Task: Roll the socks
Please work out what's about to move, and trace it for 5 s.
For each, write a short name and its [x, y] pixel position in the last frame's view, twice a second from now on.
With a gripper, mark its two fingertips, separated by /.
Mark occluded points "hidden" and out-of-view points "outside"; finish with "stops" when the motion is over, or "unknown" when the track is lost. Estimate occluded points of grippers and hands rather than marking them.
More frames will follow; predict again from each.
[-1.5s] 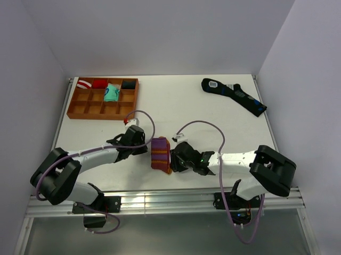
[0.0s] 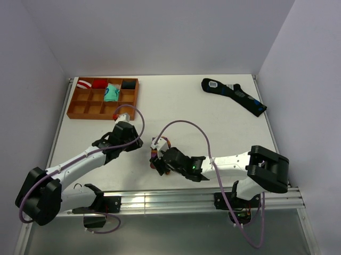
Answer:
robot's left gripper: [137, 144]/[142, 142] [137, 143]/[142, 142] [137, 144]/[142, 142] [139, 144]/[144, 142] [141, 145]/[146, 145] [144, 150]/[150, 150] [150, 150]/[155, 152] [155, 150]/[160, 153] [158, 153]/[164, 155] [157, 153]/[165, 156] [156, 156]/[165, 159]
robot's right gripper: [153, 165]/[161, 156] [156, 170]/[163, 162] [155, 171]/[163, 163] [156, 168]/[158, 166] [157, 166]/[159, 164] [159, 166]/[161, 165] [161, 168]/[163, 168] [162, 169]/[164, 169] [164, 167]/[166, 167] [167, 161]/[169, 162] [167, 161]/[169, 161]

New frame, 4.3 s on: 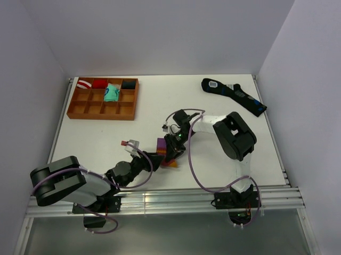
robot's left gripper: [157, 153]/[164, 155] [156, 157]/[165, 160] [156, 155]/[165, 158] [154, 157]/[163, 160] [154, 159]/[163, 161] [156, 160]/[163, 162] [156, 156]/[163, 158] [154, 157]/[161, 159] [155, 157]/[162, 160] [156, 161]/[163, 164] [161, 163]/[161, 163]

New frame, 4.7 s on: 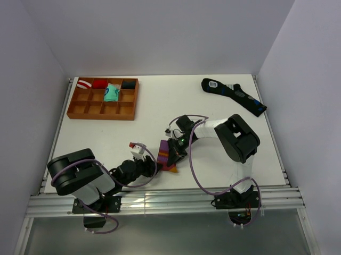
purple, red and orange striped socks: [167, 156] [168, 158] [168, 160] [165, 164] [166, 166] [165, 166] [164, 166] [165, 166] stops
robot's left gripper: [157, 162]/[163, 164] [162, 163]/[162, 163] [162, 168]/[162, 168] [158, 171]/[158, 171] [158, 173]/[158, 173] [157, 174]/[157, 174] [157, 173]/[157, 173] [157, 173]/[157, 173] [158, 172]/[158, 172] [154, 166]/[158, 164] [156, 163]/[160, 162]
robot's right gripper: [168, 166]/[168, 166] [168, 166]/[170, 167] [170, 157]/[175, 156] [165, 167]/[171, 161] [165, 173]/[171, 167] [162, 178]/[168, 170] [160, 182]/[165, 174] [160, 181]/[164, 175] [163, 177]/[164, 176] [162, 174]/[163, 174] [165, 174]/[166, 175]

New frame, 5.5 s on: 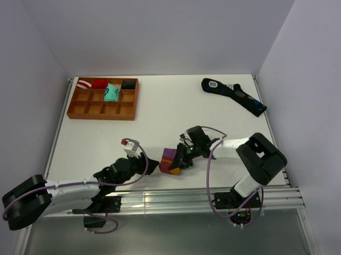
purple, red and orange striped socks: [170, 161] [172, 161] [173, 161] [174, 161] [175, 161] [178, 161] [179, 161] [174, 163] [169, 165] stops
robot's left gripper: [151, 160]/[158, 161] [154, 161]/[162, 164] [159, 161]/[166, 165] [162, 162]/[169, 166] [169, 163]/[171, 163] [174, 162]/[176, 163] [173, 164]/[174, 164] [167, 166]/[168, 166] [163, 168]/[164, 168] stops
robot's right gripper: [169, 169]/[170, 170] [173, 170]/[174, 170] [173, 169]/[174, 170] [173, 169]/[174, 170] [174, 169]/[175, 170] [175, 168]/[179, 171] [182, 157]/[189, 159] [174, 155]/[180, 152] [166, 169]/[170, 165] [163, 175]/[169, 169] [162, 178]/[168, 172]

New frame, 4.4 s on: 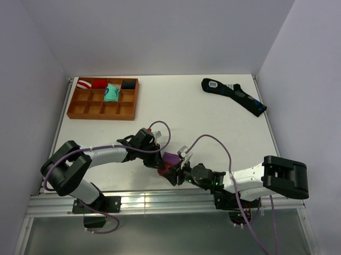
robot's left gripper: [163, 168]/[164, 168] [162, 168]/[163, 167] [162, 167]/[163, 167] [161, 167]/[162, 166] [161, 166]/[162, 166] [160, 167]/[161, 166] [158, 165]/[159, 165] [155, 163]/[159, 162] [151, 160]/[157, 159] [150, 160]/[157, 160] [155, 164]/[162, 166]
robot's right gripper: [163, 174]/[168, 168] [162, 178]/[168, 172] [159, 179]/[167, 172] [157, 178]/[165, 171] [159, 173]/[164, 170] [161, 173]/[164, 171] [159, 171]/[161, 169] [160, 170]/[161, 169] [162, 169]/[163, 169] [165, 168]/[166, 169] [168, 167]/[169, 168]

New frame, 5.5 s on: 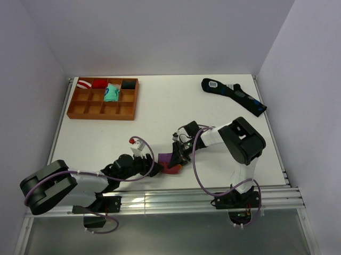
robot's left gripper: [157, 164]/[164, 166] [159, 164]/[167, 167] [161, 162]/[168, 165] [167, 161]/[168, 161] [170, 161]/[170, 161] [169, 161]/[169, 161] [166, 164]/[166, 164] stops
robot's right gripper: [169, 168]/[170, 169] [169, 168]/[171, 169] [170, 168]/[171, 169] [170, 168]/[171, 169] [172, 165]/[176, 166] [177, 153]/[183, 152] [177, 160]/[183, 156] [168, 171]/[174, 165] [166, 173]/[173, 166] [165, 175]/[172, 168] [166, 172]/[169, 170]

